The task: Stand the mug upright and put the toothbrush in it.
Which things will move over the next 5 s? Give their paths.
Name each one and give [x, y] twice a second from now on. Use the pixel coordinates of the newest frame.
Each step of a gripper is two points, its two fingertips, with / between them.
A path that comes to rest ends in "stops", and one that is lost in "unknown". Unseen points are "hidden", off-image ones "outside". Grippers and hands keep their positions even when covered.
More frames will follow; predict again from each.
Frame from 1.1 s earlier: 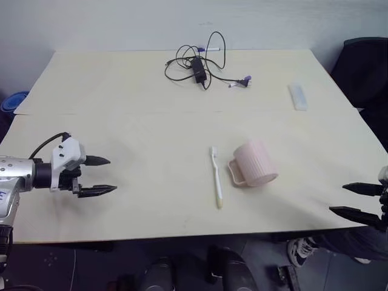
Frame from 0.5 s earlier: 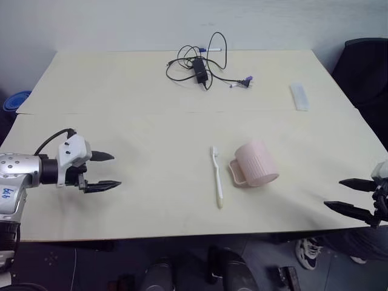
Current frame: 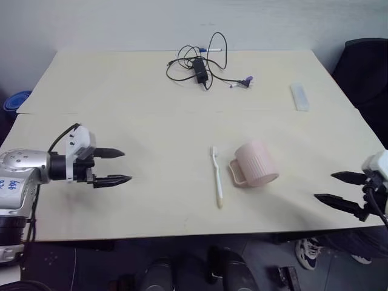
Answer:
pink ribbed mug: [254, 164] [254, 164] [258, 162] [273, 156] [260, 149] [230, 122] [236, 149] [255, 152] [258, 151] [259, 145] [261, 141]
left gripper: [125, 154]/[132, 178] [163, 161]/[162, 192] [168, 157]/[167, 187] [169, 155]/[169, 185] [168, 154]/[169, 183] [161, 149]/[166, 179] [170, 142]/[175, 172] [175, 142]/[178, 171] [177, 146]/[178, 175] [174, 147]/[174, 177] [171, 148]/[172, 178]
right gripper: [330, 175]/[313, 195] [238, 156]/[227, 168] [240, 164]/[231, 172] [249, 163]/[243, 170] [241, 156]/[238, 161] [215, 131]/[208, 135] [225, 152]/[218, 154] [238, 165]/[226, 173] [256, 170]/[236, 181] [232, 161]/[214, 172] [217, 160]/[205, 168]

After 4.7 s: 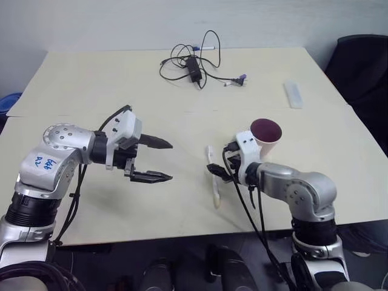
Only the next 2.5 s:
white toothbrush: [216, 177] [213, 178] [202, 165] [254, 104] [259, 114] [269, 124]
left gripper: [173, 147]/[173, 177] [169, 148]/[171, 178] [172, 143]/[173, 173] [178, 135]/[180, 166] [180, 132]/[182, 163] [179, 130]/[181, 160]
right gripper: [223, 156]/[207, 165] [213, 162]/[203, 169] [197, 150]/[192, 153] [257, 91]/[250, 91] [273, 86]/[257, 87] [298, 107]/[275, 124]

